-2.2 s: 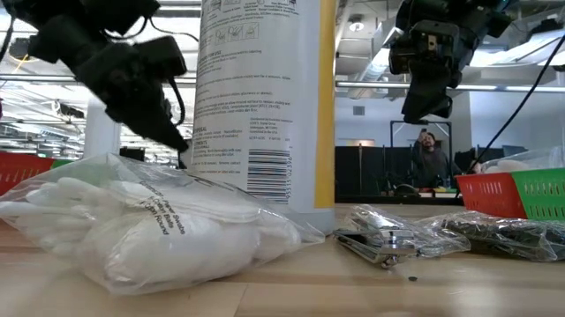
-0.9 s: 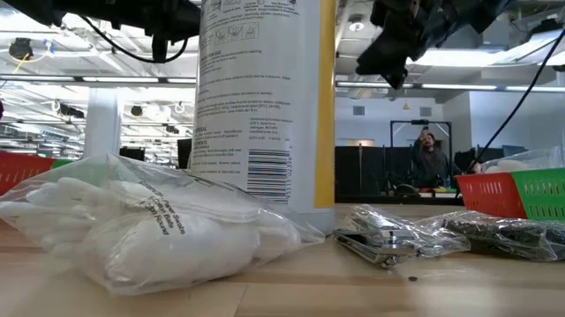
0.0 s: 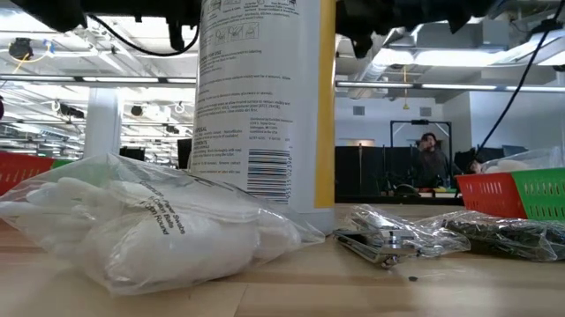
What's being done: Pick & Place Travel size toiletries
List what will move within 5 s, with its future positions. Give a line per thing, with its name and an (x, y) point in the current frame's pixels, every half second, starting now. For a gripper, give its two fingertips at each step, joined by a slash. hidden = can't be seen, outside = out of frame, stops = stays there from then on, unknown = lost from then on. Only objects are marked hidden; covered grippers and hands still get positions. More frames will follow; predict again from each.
small bag of cotton swabs: hidden hidden hidden hidden hidden hidden hidden hidden hidden (435, 120) (460, 127)
robot's left gripper: (238, 4)/(238, 4) outside outside outside outside outside outside outside (276, 8)/outside stops
robot's right gripper: (320, 16)/(318, 24) (313, 14)/(310, 23) (311, 16)/(309, 30) (313, 33)/(311, 43) (308, 21)/(308, 30) (307, 16)/(307, 21) (307, 21)/(307, 21) (311, 26)/(311, 26) (352, 48)/(352, 48) (407, 80)/(407, 80) (461, 110)/(461, 110)

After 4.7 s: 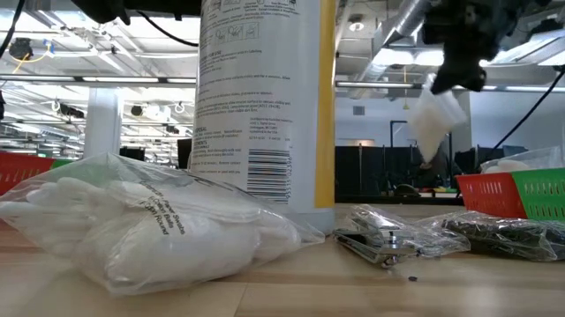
small bag of cotton swabs: (435, 120) (476, 131) (512, 126) (527, 134) (527, 144) (512, 152) (518, 158) (524, 162) stops
robot's left gripper: (277, 9)/(280, 1) (277, 11)/(280, 2) (277, 15)/(280, 7) (277, 18)/(280, 10) (277, 18)/(280, 10) (277, 18)/(280, 10) (277, 18)/(280, 11) (277, 18)/(280, 10) (277, 29)/(280, 22) (261, 82)/(264, 77) (226, 130)/(228, 126)
robot's right gripper: (430, 95)/(430, 95) (473, 105)/(473, 105) (512, 96)/(512, 96) (531, 100)/(531, 100) (529, 113)/(529, 113) (513, 126)/(513, 126) (536, 152)/(536, 152) (527, 152)/(528, 153) (521, 147)/(525, 153) (493, 123)/(498, 133) (476, 117)/(479, 126)

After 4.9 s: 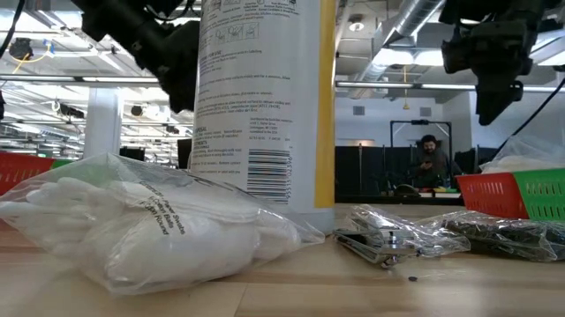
bagged round black compact: hidden hidden hidden hidden hidden hidden hidden (205, 183) (208, 162) (206, 142) (188, 128)
robot's left gripper: (235, 120)/(237, 115) (195, 168)/(198, 164) (193, 182)/(198, 177) (194, 210)/(200, 205) (191, 212)/(196, 207) (183, 215)/(186, 209) (174, 214)/(174, 214) (194, 158)/(194, 158) (207, 118)/(207, 118) (217, 85)/(217, 85) (220, 66)/(220, 66)
robot's right gripper: (478, 117)/(481, 126) (459, 110)/(462, 121) (448, 105)/(451, 117) (445, 104)/(448, 115) (445, 104)/(448, 115) (446, 104)/(448, 115) (446, 104)/(448, 115) (446, 104)/(447, 115) (444, 104)/(446, 114) (436, 100)/(438, 111) (436, 99)/(438, 110)

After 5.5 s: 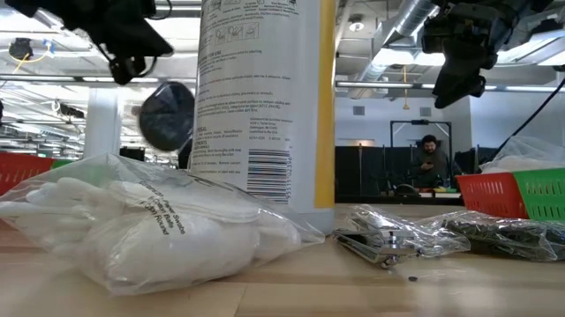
bagged round black compact: (169, 114) (120, 117) (60, 117) (12, 120) (3, 144) hidden hidden hidden hidden hidden hidden
robot's left gripper: (178, 55)/(178, 55) (137, 57)/(137, 57) (92, 54)/(92, 54) (38, 64)/(38, 64) outside outside outside outside (34, 107)/(41, 102) (103, 82)/(107, 72) (116, 76)/(119, 66)
robot's right gripper: (433, 97)/(434, 108) (430, 96)/(432, 107) (430, 96)/(431, 107) (429, 95)/(431, 107) (426, 93)/(427, 105) (426, 93)/(428, 105) (422, 90)/(423, 102) (422, 91)/(423, 102) (435, 84)/(432, 98) (466, 126)/(454, 138) (448, 148)/(433, 162)

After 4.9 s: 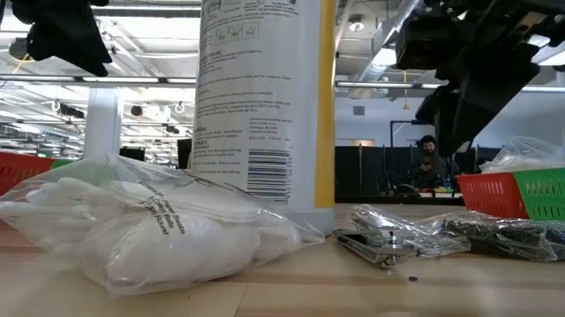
white and yellow wipes canister: (264, 110) (264, 110) (264, 110) (264, 110) (264, 110) (264, 110) (264, 110) (264, 110) (264, 110) (264, 110) (251, 110)
printed bag of cotton balls and swabs: (154, 225) (154, 225) (154, 225) (154, 225) (154, 225) (154, 225) (154, 225) (154, 225) (154, 225) (154, 225) (143, 227)
robot's left gripper: (114, 77)/(117, 66) (122, 72)/(127, 62) (124, 71)/(128, 60) (125, 70)/(129, 59) (126, 75)/(131, 66) (126, 80)/(131, 72) stops
robot's right gripper: (456, 144)/(441, 158) (426, 172)/(415, 189) (390, 196)/(384, 216) (385, 211)/(382, 232) (372, 217)/(373, 233) (375, 229)/(375, 230) (384, 182)/(384, 182) (396, 215)/(395, 220) (378, 192)/(378, 215) (356, 210)/(361, 235) (344, 234)/(349, 249)

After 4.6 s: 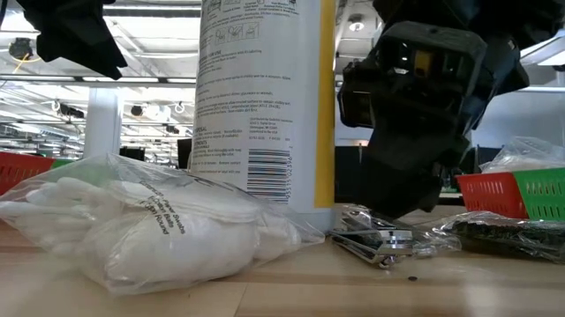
bagged nail clipper: (396, 232) (412, 224) (428, 216) (420, 214) (379, 223) (371, 225) (371, 225) (369, 226) (368, 227) (351, 227) (342, 226)
white and yellow wipes canister: (264, 110) (248, 110) (231, 110) (222, 110) stops
printed bag of cotton balls and swabs: (154, 225) (140, 227) (125, 228) (117, 229) stops
silver nail clipper: (373, 247) (368, 247) (363, 247) stops
bagged black comb: (505, 236) (513, 235) (521, 234) (523, 233) (518, 231) stops
robot's left gripper: (128, 79)/(132, 70) (128, 79)/(132, 70) (128, 79)/(132, 70) (134, 75)/(139, 67) (142, 69)/(148, 61) (142, 68)/(148, 60) (142, 68)/(148, 60) (144, 66)/(149, 58) stops
robot's right gripper: (358, 211)/(362, 235) (333, 249)/(337, 260) (358, 239)/(358, 239) (339, 149)/(339, 149) (337, 117)/(337, 117) (366, 174)/(362, 181) (370, 171)/(361, 186) (366, 197)/(357, 208) (374, 204)/(362, 211) (371, 247)/(359, 248) (360, 243)/(356, 244)

